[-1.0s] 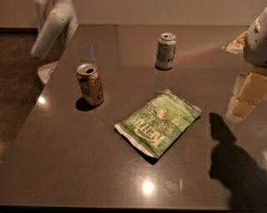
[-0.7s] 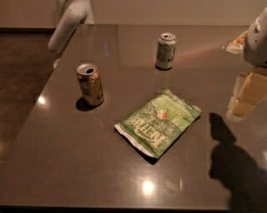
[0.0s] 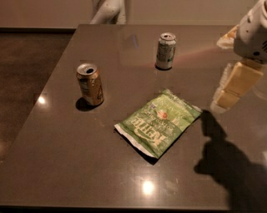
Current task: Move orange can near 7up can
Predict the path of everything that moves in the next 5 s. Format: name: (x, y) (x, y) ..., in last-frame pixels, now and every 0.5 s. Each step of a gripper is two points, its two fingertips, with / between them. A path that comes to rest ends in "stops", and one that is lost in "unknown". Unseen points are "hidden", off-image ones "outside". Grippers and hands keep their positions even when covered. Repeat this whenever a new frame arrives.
orange can: (90, 85) (90, 85) (90, 85) (90, 85) (90, 85) (90, 85) (90, 85) (90, 85) (89, 85) (98, 82) (116, 75)
robot gripper: (216, 109)/(218, 43) (186, 102)/(199, 38) (154, 100)/(174, 39) (123, 101)/(147, 44) (91, 102)/(120, 50) (82, 100)/(109, 53) (75, 100)/(101, 56) (72, 97)/(94, 62) (76, 87)/(85, 74) (86, 81)/(95, 69) (105, 74)/(113, 62)

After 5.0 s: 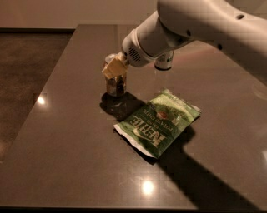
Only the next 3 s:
orange can: (116, 75) (137, 67) (154, 62) (163, 61) (166, 60) (169, 60) (171, 62)
robot gripper: (105, 74)/(113, 62) (127, 66)/(133, 55) (144, 59)/(150, 49) (154, 58)/(159, 48) (157, 58)/(163, 48) (160, 57)/(166, 47) (162, 59)/(168, 49)

